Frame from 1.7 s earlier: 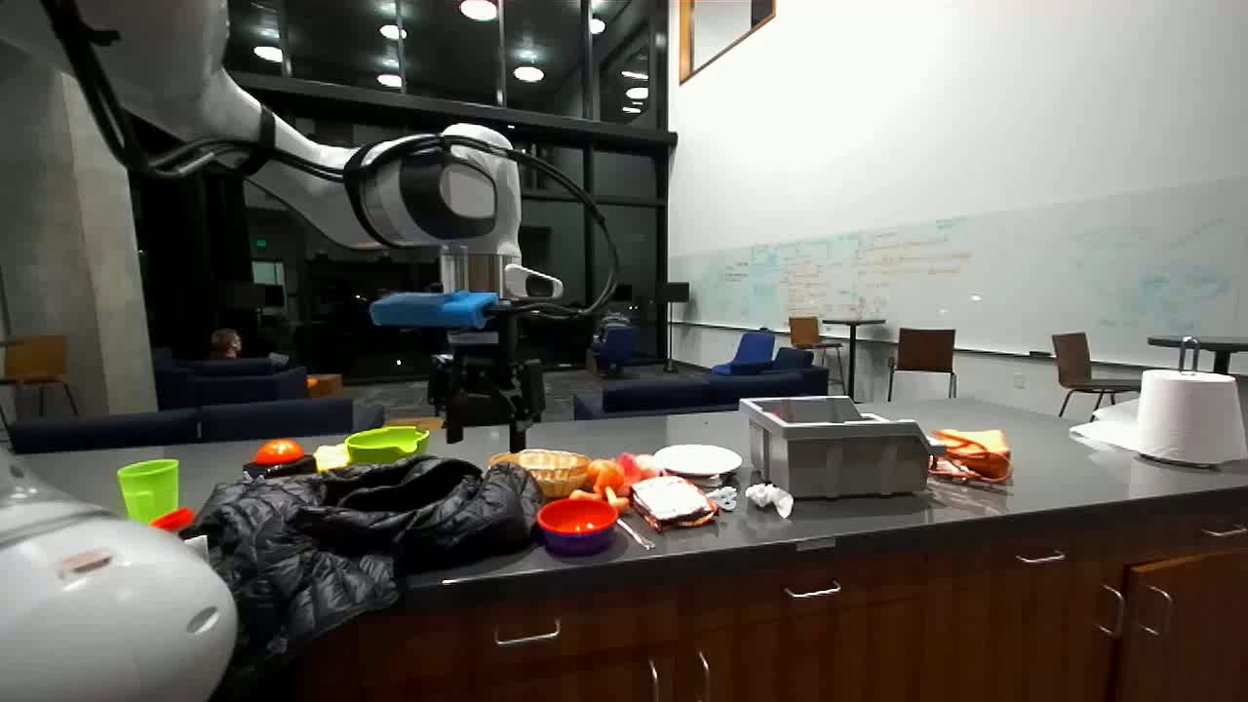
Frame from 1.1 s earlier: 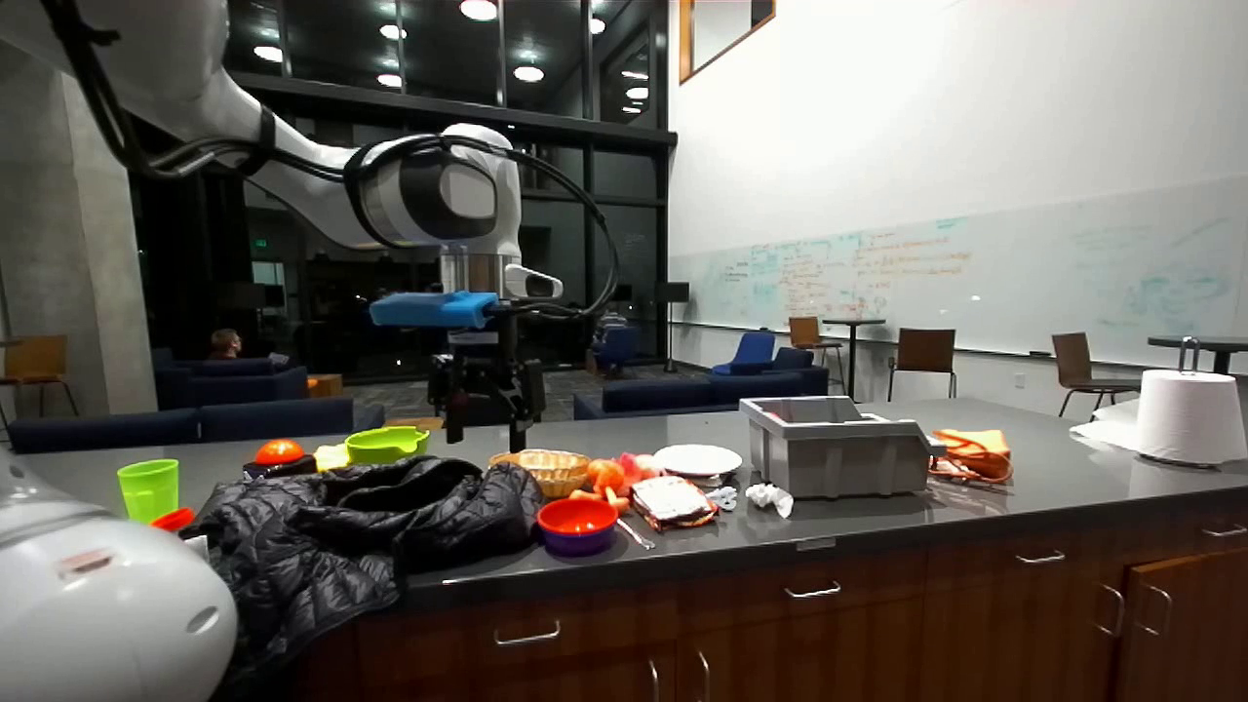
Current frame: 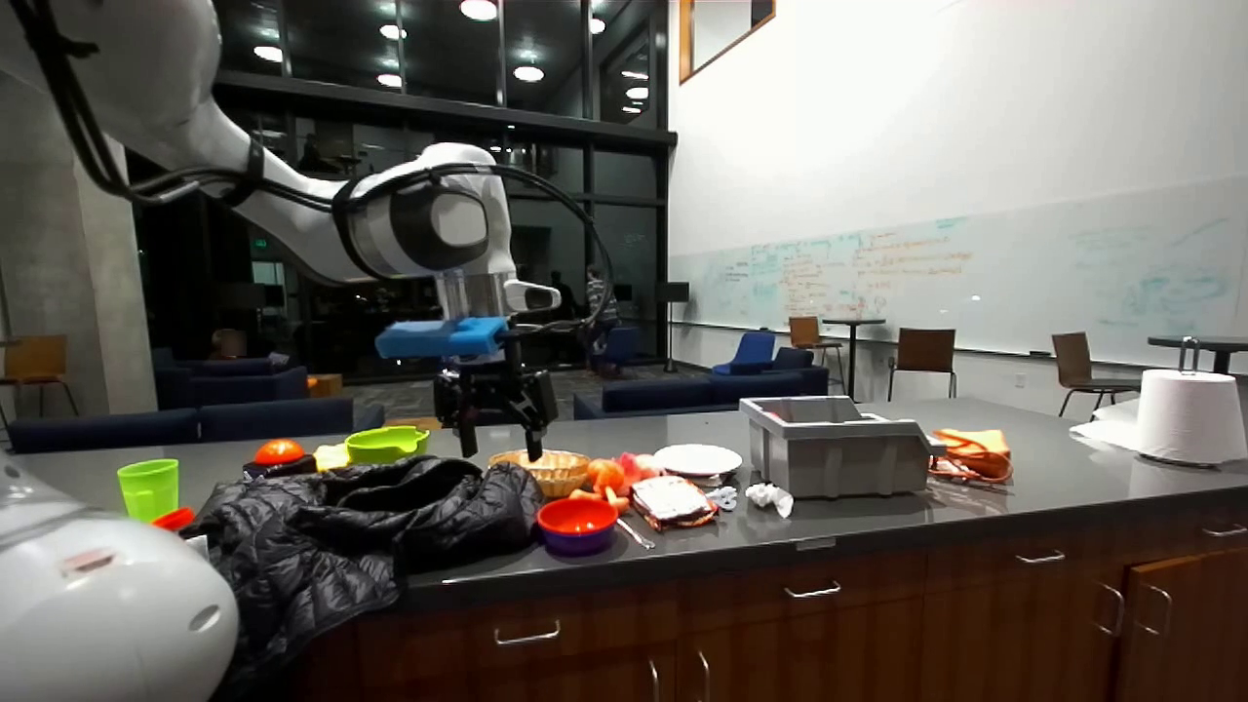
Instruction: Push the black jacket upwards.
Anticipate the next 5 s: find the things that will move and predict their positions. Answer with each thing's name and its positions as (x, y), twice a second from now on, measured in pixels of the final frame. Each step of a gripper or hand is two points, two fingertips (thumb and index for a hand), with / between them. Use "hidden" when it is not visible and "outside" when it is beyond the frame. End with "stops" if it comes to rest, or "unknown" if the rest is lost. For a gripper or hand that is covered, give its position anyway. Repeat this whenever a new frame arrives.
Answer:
hand on the left: outside outside outside outside outside (657, 335)/(655, 339) (698, 299)/(698, 299) (742, 297)/(742, 298) (796, 340)/(793, 346) (857, 353)/(853, 360) (910, 362)/(905, 370)
hand on the right: outside outside outside outside outside outside (727, 285)/(730, 284) (773, 288)/(778, 287) outside outside outside
gripper: (534, 460)/(474, 456) (481, 524)/(422, 505) (447, 539)/(396, 501) (445, 553)/(395, 514) (427, 564)/(382, 518) (385, 580)/(350, 523) (330, 624)/(304, 561) (310, 652)/(287, 587) (317, 653)/(292, 589) (324, 670)/(289, 612) (315, 684)/(276, 630)

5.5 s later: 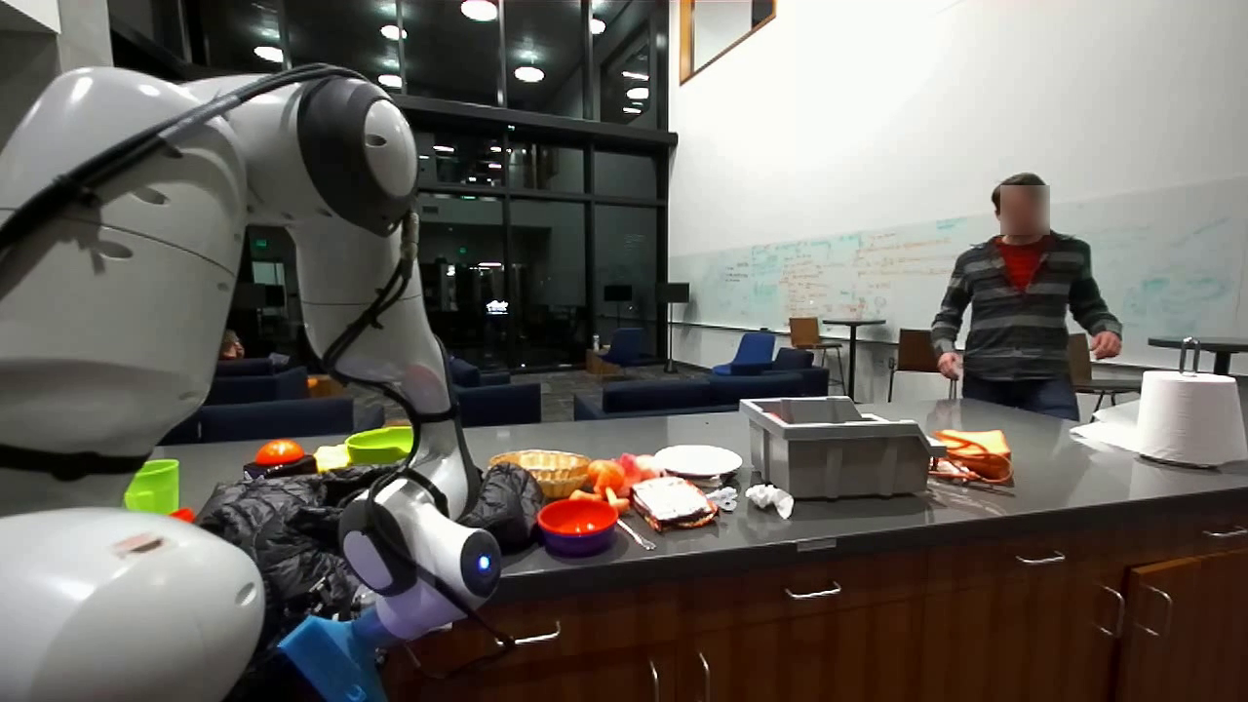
black puffer jacket: (343, 546) (343, 545) (343, 544) (343, 540) (343, 535) (343, 528) (340, 517) (340, 505) (346, 501) (347, 509) (347, 515)
hand on the left: (959, 371)/(954, 380) (1035, 384)/(1029, 394) (1111, 398)/(1103, 408) outside outside outside (826, 259)/(828, 254) (776, 279)/(778, 275) outside outside outside
hand on the right: (1092, 345)/(1096, 357) (1123, 347)/(1121, 350) (1154, 349)/(1147, 344) outside outside outside outside outside outside outside outside
gripper: (327, 670)/(287, 623) (315, 665)/(282, 628) (284, 651)/(272, 640) (259, 632)/(258, 631) (245, 593)/(244, 592) (230, 528)/(229, 528) (233, 478)/(232, 477) (264, 439)/(263, 439) (300, 447)/(299, 447) (306, 481)/(305, 480) (325, 504)/(305, 496)

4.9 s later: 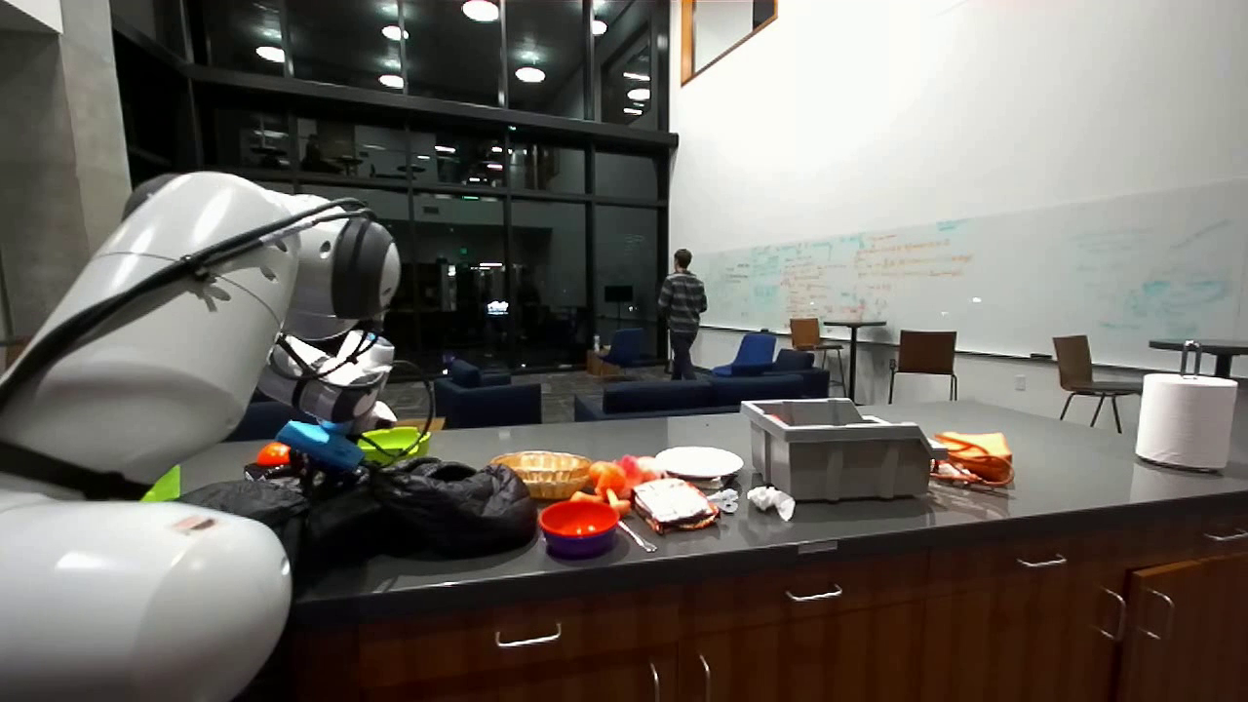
gripper: (321, 502)/(307, 496) (334, 502)/(298, 487) (323, 472)/(278, 456) (292, 434)/(239, 420) (303, 442)/(250, 431) (329, 445)/(277, 442) (313, 455)/(256, 455) (290, 481)/(227, 481) (272, 526)/(207, 513) stops

